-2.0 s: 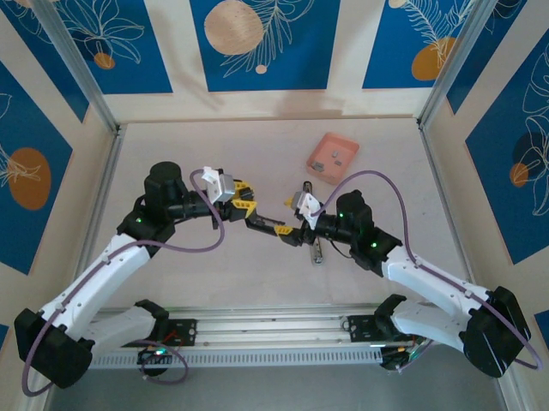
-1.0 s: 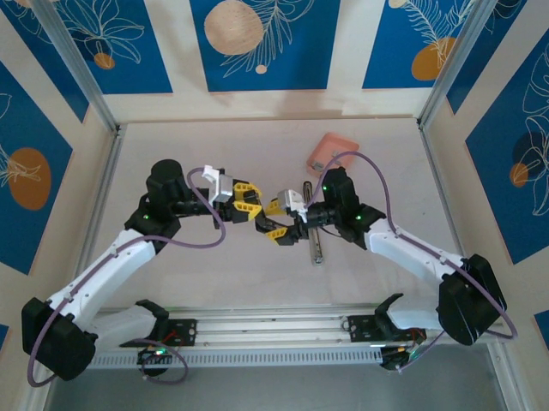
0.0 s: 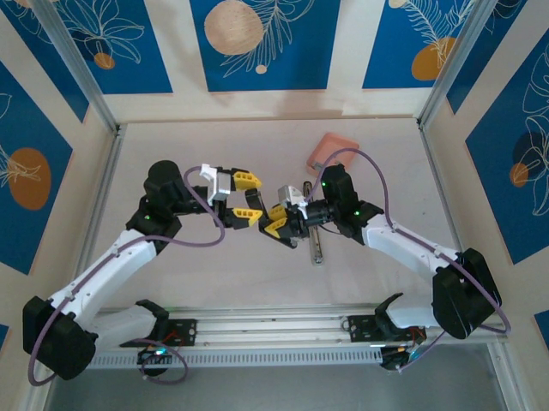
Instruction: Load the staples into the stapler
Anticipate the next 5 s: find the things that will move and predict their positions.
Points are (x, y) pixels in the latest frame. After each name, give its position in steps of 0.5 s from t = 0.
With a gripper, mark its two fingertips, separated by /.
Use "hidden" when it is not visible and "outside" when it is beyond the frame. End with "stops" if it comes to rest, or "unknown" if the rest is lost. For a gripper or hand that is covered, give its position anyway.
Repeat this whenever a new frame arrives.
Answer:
black stapler: (268, 220) (268, 219) (269, 219) (268, 220) (279, 221) (289, 221) (293, 222) (291, 225) stops
robot's left gripper: (261, 186)/(262, 212) (258, 179)/(262, 213) (250, 180)/(260, 212) (236, 181)/(255, 210) (212, 184)/(239, 202) (211, 188)/(238, 204) stops
robot's right gripper: (267, 227)/(266, 220) (267, 226)/(267, 219) (267, 225)/(268, 219) (263, 224)/(265, 219) (274, 224)/(279, 222) (289, 225)/(295, 225) (291, 221)/(297, 221) (289, 224)/(294, 224) (286, 223)/(295, 223) (288, 224)/(294, 224) (288, 225)/(299, 225)

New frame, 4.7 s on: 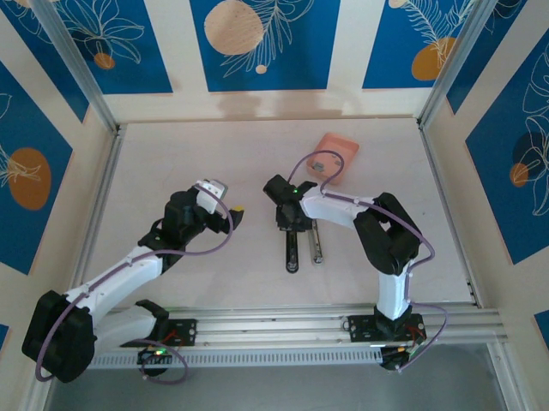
pink tray: (333, 158) (333, 158) (333, 158) (333, 158) (333, 158) (335, 161) (338, 179) (347, 203) (348, 212) stops
staple strip: (335, 154) (335, 154) (335, 154) (335, 154) (335, 154) (336, 158) (335, 175) (344, 198) (346, 205) hidden hidden
staple strip: (338, 163) (338, 163) hidden hidden hidden hidden (342, 182) (351, 206) (353, 215) stops
robot's left gripper: (213, 191)/(240, 207) (213, 191)/(240, 207) (215, 191)/(242, 206) (222, 189)/(248, 203) (223, 187)/(248, 201) (224, 188)/(249, 202) (224, 189)/(250, 202) (226, 190)/(251, 204) (222, 190)/(248, 204) stops
robot's right gripper: (289, 225)/(296, 225) (289, 211)/(304, 212) (336, 175)/(349, 180) (338, 164)/(350, 169) (336, 171)/(346, 174) (341, 180)/(346, 182) (351, 198)/(354, 199) (361, 223)/(363, 223) (363, 225)/(375, 226) (323, 207)/(335, 207) (323, 223)/(331, 223)

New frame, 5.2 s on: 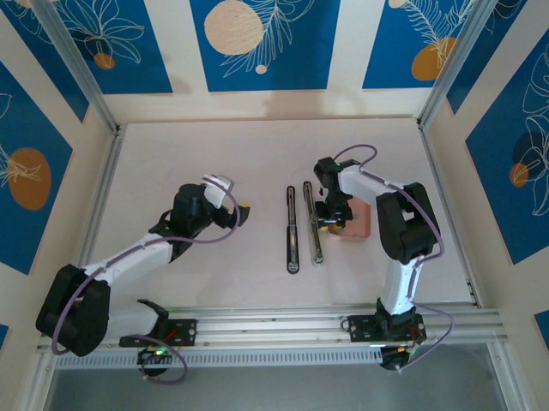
robot's left gripper: (220, 189)/(246, 204) (222, 190)/(247, 204) (226, 191)/(250, 207) (228, 193)/(251, 208) stops
robot's right gripper: (325, 228)/(333, 228) (331, 231)/(343, 231) (343, 203)/(352, 203) (344, 204)/(352, 204) (345, 206)/(350, 206) (346, 203)/(350, 203) (328, 218)/(332, 218) (316, 242)/(320, 242) stops

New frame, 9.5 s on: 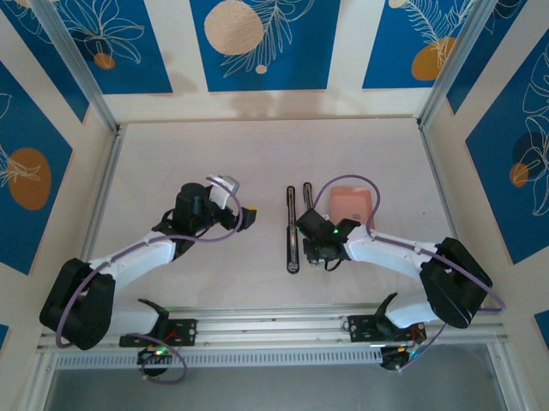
robot's left gripper: (233, 192)/(255, 208) (233, 192)/(255, 208) (233, 192)/(255, 208) (233, 192)/(255, 208) (233, 193)/(255, 208) (235, 194)/(257, 210) (236, 194)/(257, 209) (236, 193)/(257, 208) (238, 191)/(259, 205) (247, 169)/(270, 182) (245, 157)/(268, 167)
robot's right gripper: (314, 251)/(320, 250) (313, 252)/(322, 250) (315, 245)/(324, 244) (316, 247)/(323, 248) (317, 249)/(323, 249) (318, 240)/(325, 240) (325, 236)/(333, 237) (329, 225)/(341, 228) (340, 212)/(352, 216) (348, 205)/(358, 213) (341, 214)/(350, 224)

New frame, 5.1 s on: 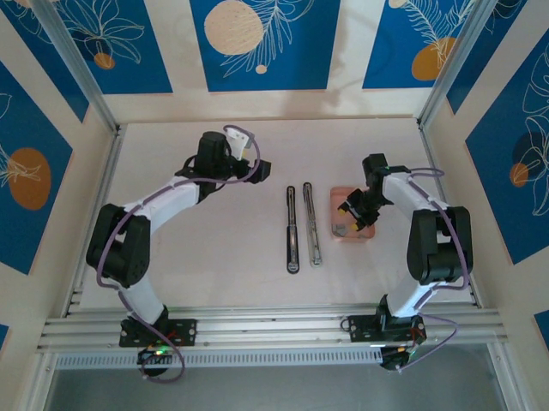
robot's left gripper: (245, 154)/(269, 164) (247, 147)/(271, 156) (247, 146)/(271, 154) (244, 144)/(267, 152) (242, 144)/(266, 151) (243, 143)/(267, 150) (243, 142)/(267, 149) (242, 144)/(266, 150) (240, 153)/(265, 163) (229, 173)/(254, 186) (228, 183)/(252, 197)
robot's right gripper: (343, 215)/(351, 225) (350, 213)/(353, 225) (352, 213)/(353, 224) (355, 205)/(356, 216) (356, 207)/(356, 218) (357, 211)/(357, 220) (357, 215)/(357, 219) (356, 208)/(357, 212) (351, 204)/(353, 208) (336, 215)/(340, 217) (321, 225)/(325, 226)

